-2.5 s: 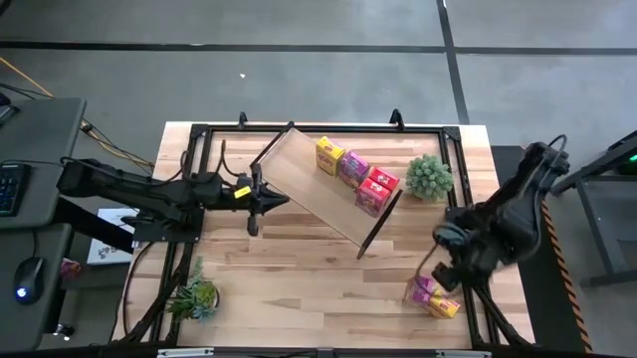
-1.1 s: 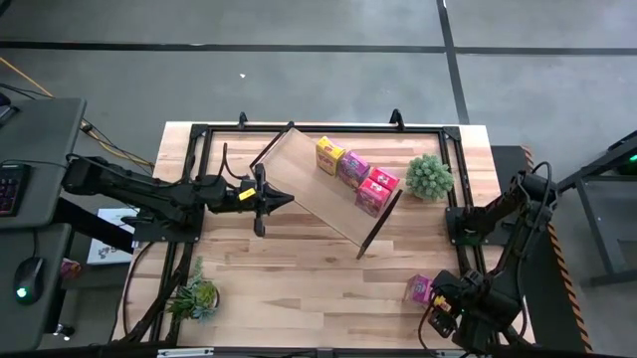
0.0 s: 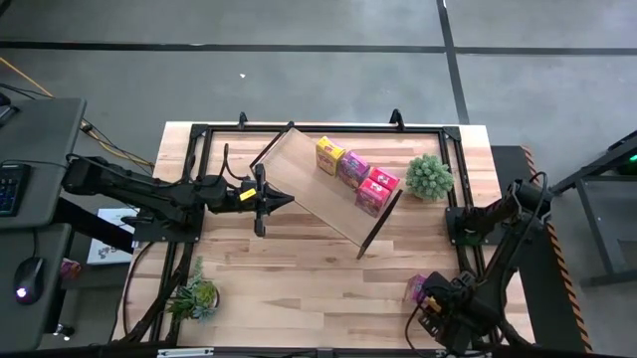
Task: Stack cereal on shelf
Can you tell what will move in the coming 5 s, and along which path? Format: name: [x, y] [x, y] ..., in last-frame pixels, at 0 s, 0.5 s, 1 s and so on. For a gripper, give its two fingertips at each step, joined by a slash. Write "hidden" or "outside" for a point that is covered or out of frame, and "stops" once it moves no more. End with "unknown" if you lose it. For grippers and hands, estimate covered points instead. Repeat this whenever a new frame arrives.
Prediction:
yellow cereal box: [439, 305] [438, 306] [437, 306] [435, 310] [428, 330] [371, 268] [343, 218] [335, 203] [334, 199] [335, 198] [342, 202]
robot's right gripper: [431, 311]/[446, 296] [437, 313]/[448, 300] [439, 313]/[448, 302] [442, 314]/[448, 306] [442, 334]/[446, 328] [386, 277]/[386, 268] [358, 204]/[360, 193] [348, 208]/[350, 199] [344, 204]/[347, 196] [337, 203]/[341, 189] [329, 201]/[333, 185]

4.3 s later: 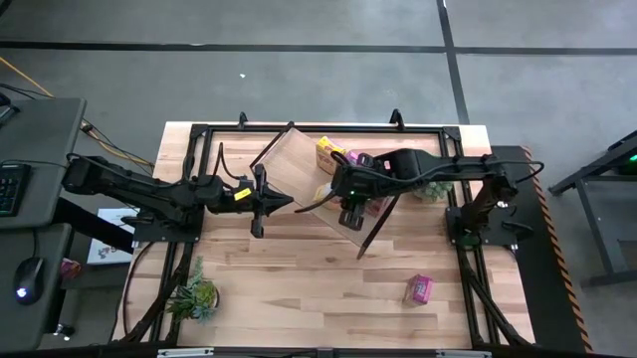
yellow cereal box: [332, 196] [339, 200] [346, 205] [347, 206] [347, 206] [347, 206] [348, 207] [346, 210] [329, 196] [309, 170] [317, 175]
robot's left gripper: [294, 200]/[294, 200] [294, 201]/[294, 201] [295, 201]/[295, 202] [318, 197]/[318, 217] [332, 186]/[331, 208] [341, 194]/[337, 215] [344, 202]/[338, 222] [344, 205]/[341, 216] [323, 199]/[319, 209] [308, 167]/[304, 176] [316, 171]/[313, 180]
robot's right gripper: [341, 202]/[345, 191] [334, 202]/[338, 187] [337, 197]/[339, 181] [360, 199]/[363, 181] stops

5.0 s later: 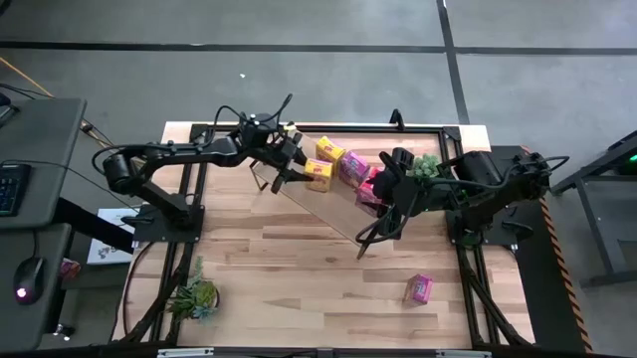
robot's left gripper: [316, 171]/[313, 180] [318, 167]/[313, 181] [313, 158]/[309, 174] [295, 152]/[294, 168] [303, 187]/[303, 188] [313, 186]/[313, 186] [320, 178]/[320, 178] [309, 189]/[309, 189] [301, 206]/[301, 206] [304, 210]/[304, 210] [304, 211]/[304, 211]
robot's right gripper: [363, 202]/[367, 184] [363, 201]/[367, 183] [363, 201]/[367, 183] [363, 201]/[367, 183] [367, 198]/[371, 179] [369, 193]/[374, 175] [370, 191]/[375, 173] [381, 198]/[386, 181] [410, 276]/[417, 261] [423, 329]/[434, 316] [415, 324]/[428, 314]

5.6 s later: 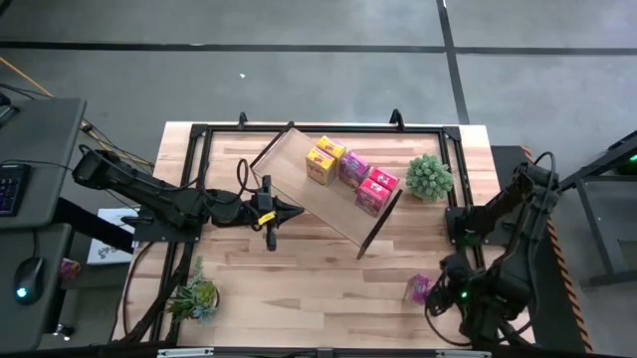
robot's right gripper: [432, 292]/[446, 286] [423, 289]/[437, 287] [415, 290]/[430, 290] [415, 288]/[430, 288] [409, 290]/[424, 289] [415, 291]/[429, 289] stops

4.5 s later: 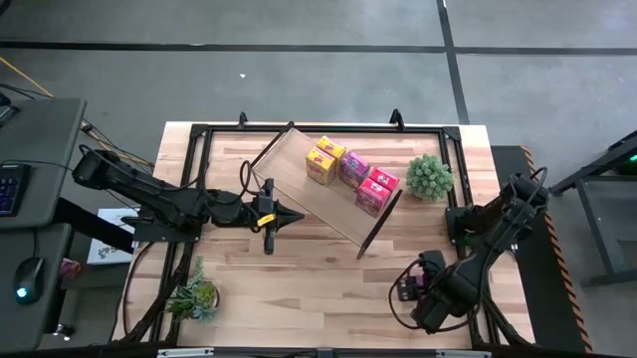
purple cereal box: [416, 283] [414, 285] [411, 287] [410, 288] [378, 309] [341, 240] [338, 191] stops
robot's right gripper: [413, 288]/[434, 286] [411, 290]/[432, 288] [409, 292]/[429, 289] [413, 291]/[427, 289] [394, 315]/[401, 307] [341, 255]/[344, 243] [342, 196]/[346, 185] [339, 191]/[344, 182] stops

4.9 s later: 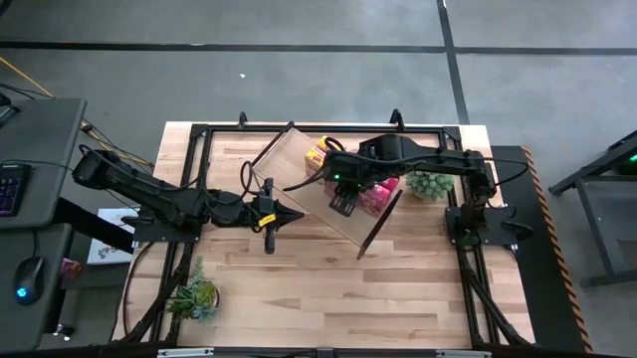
robot's right gripper: [341, 191]/[347, 181] [340, 189]/[348, 176] [336, 184]/[344, 170] [330, 188]/[336, 172] [335, 205]/[335, 203] [328, 196]/[328, 196] [328, 185]/[328, 185] [321, 203]/[321, 203] [329, 222]/[329, 222] [326, 213]/[326, 213] [330, 202]/[330, 202]

